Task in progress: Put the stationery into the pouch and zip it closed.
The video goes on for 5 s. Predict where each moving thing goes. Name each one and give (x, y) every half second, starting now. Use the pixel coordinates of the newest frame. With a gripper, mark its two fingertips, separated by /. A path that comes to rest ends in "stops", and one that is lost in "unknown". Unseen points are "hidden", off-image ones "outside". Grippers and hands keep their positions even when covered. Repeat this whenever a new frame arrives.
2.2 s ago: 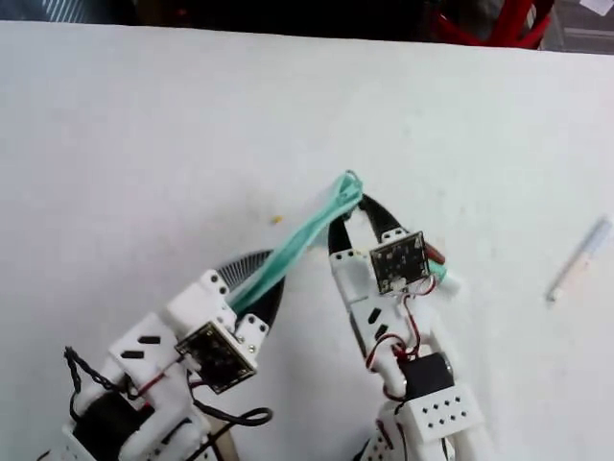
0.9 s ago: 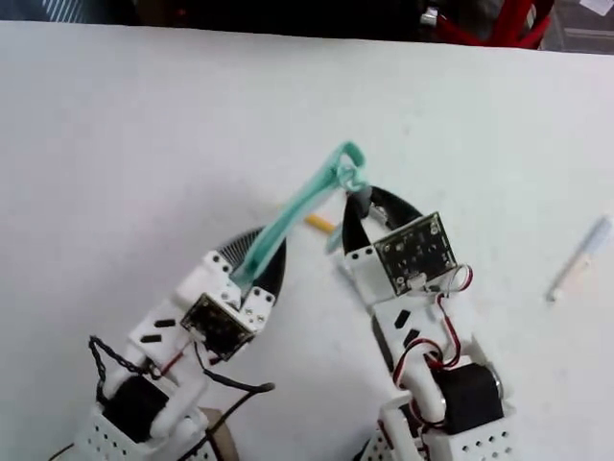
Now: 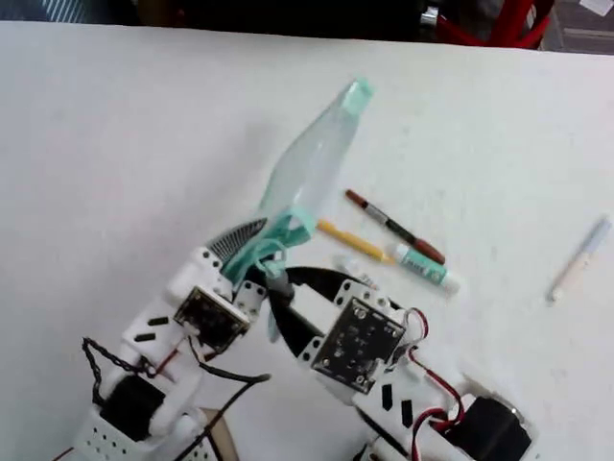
translucent pouch with teal zipper: (300, 182) (292, 183) (271, 209) (266, 211) (265, 213) (279, 215) (281, 217) (273, 214) (264, 229) (260, 235) (261, 237)
teal wrist strap with ring: (274, 288) (286, 271) (314, 206) (307, 205) (303, 206) (304, 239) (318, 352) (330, 368) stops
left gripper: (267, 218)/(280, 230) (258, 217)/(273, 226) (247, 221)/(267, 223) (240, 225)/(259, 228) (238, 228)/(257, 232) (259, 226)/(277, 233) (263, 227)/(279, 235) (251, 225)/(269, 232) (237, 245)/(251, 255) (231, 255)/(244, 266) (233, 255)/(246, 267)
right gripper: (267, 284)/(285, 269) (279, 259)/(295, 246) (315, 201)/(334, 191) (308, 200)/(326, 191) (302, 202)/(319, 193) (294, 230)/(310, 221) (280, 298)/(286, 288) (349, 224)/(358, 218) (391, 234)/(402, 226) (405, 233)/(418, 224) (388, 218)/(407, 208)

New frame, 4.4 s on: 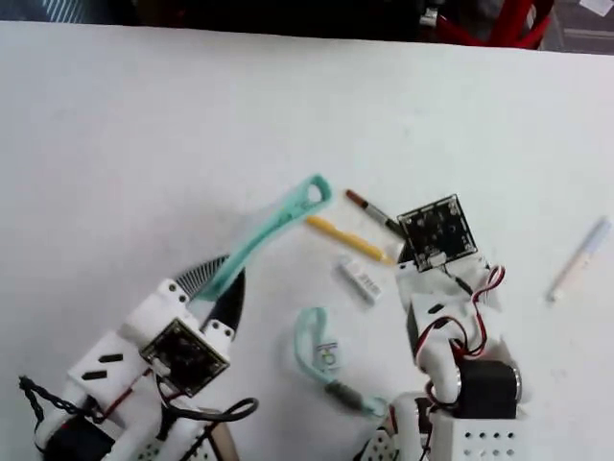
left gripper: (231, 255)/(244, 266) (233, 255)/(245, 267) (235, 255)/(248, 266) (239, 251)/(253, 262) (244, 246)/(257, 258) stops
right gripper: (408, 235)/(419, 226) (390, 220)/(409, 210) (359, 205)/(383, 193) (295, 197)/(321, 179) (291, 207)/(317, 188) (288, 208)/(313, 189) (287, 209)/(310, 192) (289, 210)/(306, 195) (291, 211)/(303, 199) (311, 198)/(323, 188) (324, 191)/(336, 182)

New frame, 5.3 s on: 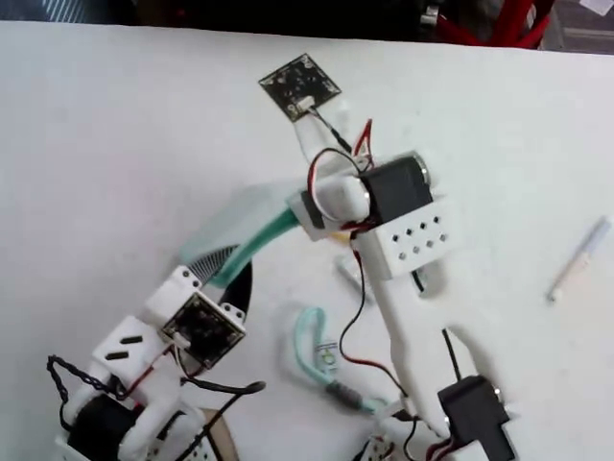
translucent pouch with teal zipper: (259, 224) (249, 222) (267, 199) (257, 213) (244, 225) (238, 219) (231, 218) stops
brown and black marker: hidden (395, 227) (395, 227) hidden hidden (395, 227) (395, 227) (391, 233) (387, 240) (381, 174) (375, 90)
green and white glue stick: (427, 268) (427, 268) hidden hidden hidden (427, 268) (427, 268) (429, 264) (431, 260) (418, 217) (400, 164)
left gripper: (240, 245)/(251, 258) (236, 245)/(247, 258) (238, 245)/(250, 256) (232, 238)/(247, 247) (222, 231)/(241, 237) (212, 225)/(233, 226) (203, 222)/(224, 221) stops
right gripper: (312, 199)/(323, 190) (284, 213)/(295, 204) (249, 234)/(261, 225) (272, 208)/(291, 198) (329, 190)/(353, 178) (414, 203)/(437, 188) (415, 254)/(441, 228) (417, 260)/(437, 237) (418, 267)/(433, 247) (403, 227)/(423, 208) (383, 175)/(411, 158)

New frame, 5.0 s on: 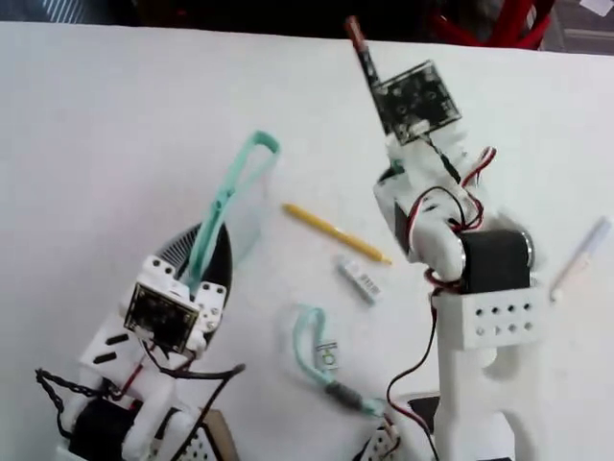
translucent pouch with teal zipper: (232, 218) (233, 217) (233, 217) (234, 218) (235, 217) (237, 218) (235, 218) (230, 214) (200, 200) (141, 194) (125, 200)
brown and black marker: (375, 90) (302, 49) (271, 40) (271, 47) (260, 83) (277, 90) (282, 89) stops
green and white glue stick: (400, 164) (314, 117) (281, 109) (282, 121) (282, 128) (291, 137) hidden hidden hidden hidden hidden
left gripper: (204, 223)/(224, 222) (204, 222)/(225, 220) (205, 222)/(226, 220) (205, 222)/(226, 221) (206, 221)/(227, 220) (208, 224)/(229, 224) (206, 223)/(227, 222) (201, 221)/(223, 220) (170, 216)/(198, 212) (113, 215)/(135, 206) (95, 214)/(114, 203)
right gripper: (383, 175)/(411, 158) (284, 113)/(321, 111) (245, 97)/(284, 100) (245, 107)/(280, 110) (247, 110)/(275, 111) (258, 125)/(290, 130) (279, 103)/(303, 103) (314, 69)/(327, 66) (339, 103)/(352, 101) (301, 156)/(319, 146) (323, 180)/(343, 166)

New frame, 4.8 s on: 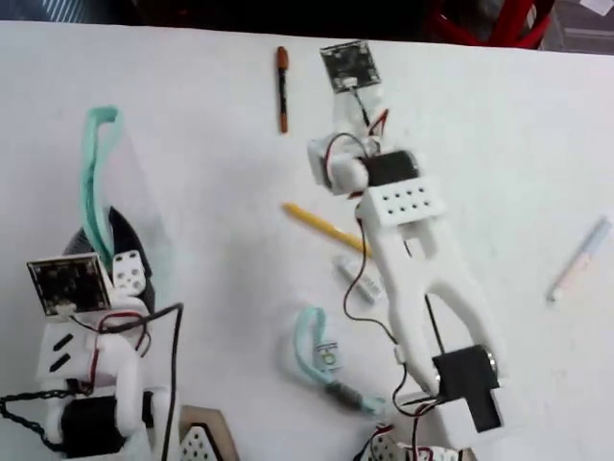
translucent pouch with teal zipper: (123, 202) (129, 198) (132, 196) (152, 201) (203, 214) (243, 225) (242, 225) (242, 226) (237, 226) (216, 224) (208, 215)
yellow pen: (340, 235) (340, 235) (341, 231) (339, 190) (332, 95) (322, 22) (299, 38) (279, 68) (266, 150) (238, 185) (234, 189)
left gripper: (93, 216)/(111, 206) (99, 211)/(118, 199) (102, 210)/(122, 197) (122, 214)/(144, 203) (170, 223)/(195, 216) (209, 230)/(236, 226) (209, 230)/(236, 226) (209, 230)/(236, 226) (204, 229)/(231, 224) (179, 226)/(204, 216) (184, 220)/(206, 216)
right gripper: (324, 161)/(344, 152) (321, 207)/(340, 188) (319, 225)/(333, 208) (317, 193)/(328, 184) (310, 117)/(331, 110) (301, 56)/(329, 51) (283, 53)/(308, 50) (267, 68)/(290, 66) (285, 136)/(314, 131) (381, 142)/(431, 136) (395, 194)/(439, 186)

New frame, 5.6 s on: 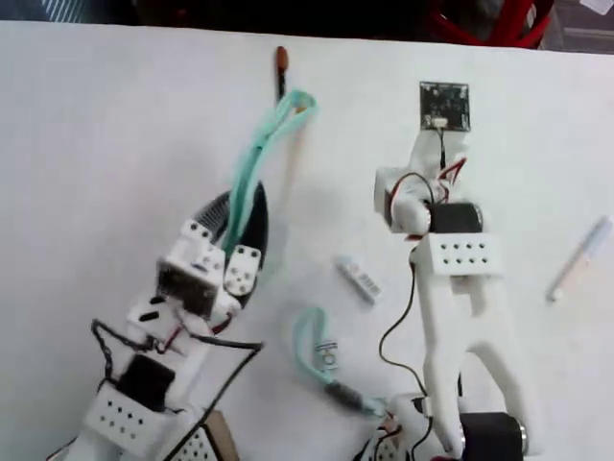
translucent pouch with teal zipper: (266, 196) (231, 240) (229, 242) (227, 243) (227, 243) (227, 243) (228, 243) (230, 242) (231, 244) (231, 248) (227, 250)
yellow pen: (295, 158) (255, 193) (250, 190) (246, 188) hidden hidden hidden hidden hidden hidden hidden
left gripper: (238, 188)/(260, 181) (188, 247)/(246, 259) (186, 237)/(230, 242) (184, 230)/(217, 229) (183, 230)/(215, 229) (183, 230)/(215, 229) (184, 230)/(215, 229) (186, 231)/(222, 231) (188, 231)/(248, 241) (195, 223)/(253, 245) (194, 222)/(230, 238)
right gripper: (393, 200)/(436, 192) (374, 204)/(418, 195) (316, 175)/(355, 160) (260, 153)/(295, 132) (215, 153)/(252, 132) (208, 163)/(240, 144) (216, 165)/(231, 152) (227, 164)/(241, 152) (231, 171)/(244, 160) (232, 207)/(243, 195) (222, 221)/(233, 209)

